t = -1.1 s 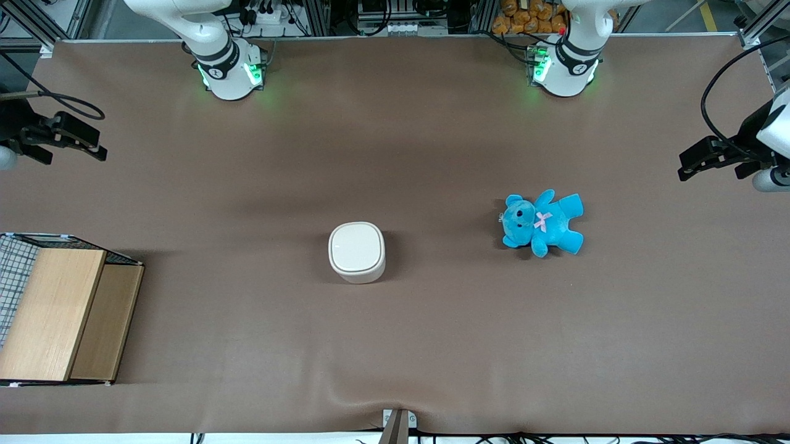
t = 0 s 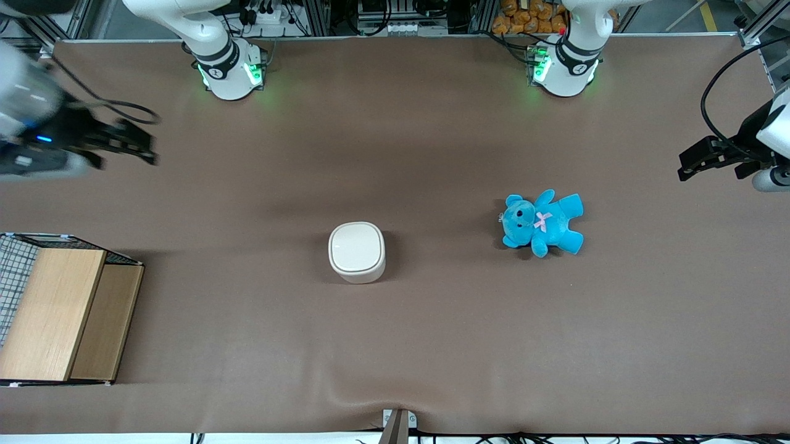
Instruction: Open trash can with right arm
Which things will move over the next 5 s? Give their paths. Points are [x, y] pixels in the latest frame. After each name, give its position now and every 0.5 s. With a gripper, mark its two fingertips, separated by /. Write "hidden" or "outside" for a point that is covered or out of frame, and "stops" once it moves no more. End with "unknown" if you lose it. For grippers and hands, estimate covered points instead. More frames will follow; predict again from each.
gripper: [104, 165]/[153, 161] [255, 208]/[286, 205] [312, 237]/[317, 236] [326, 251]/[330, 251] [334, 252]/[338, 251] [334, 252]/[339, 251] [335, 253]/[340, 252] [324, 253]/[340, 251] [269, 245]/[309, 244] [162, 219]/[209, 215] [70, 179]/[122, 174]

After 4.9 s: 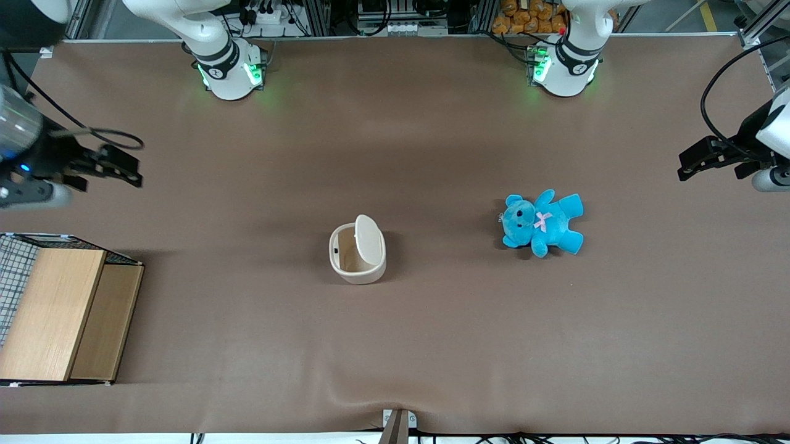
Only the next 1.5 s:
gripper: [87, 186]/[138, 182] [47, 169]/[99, 165] stops

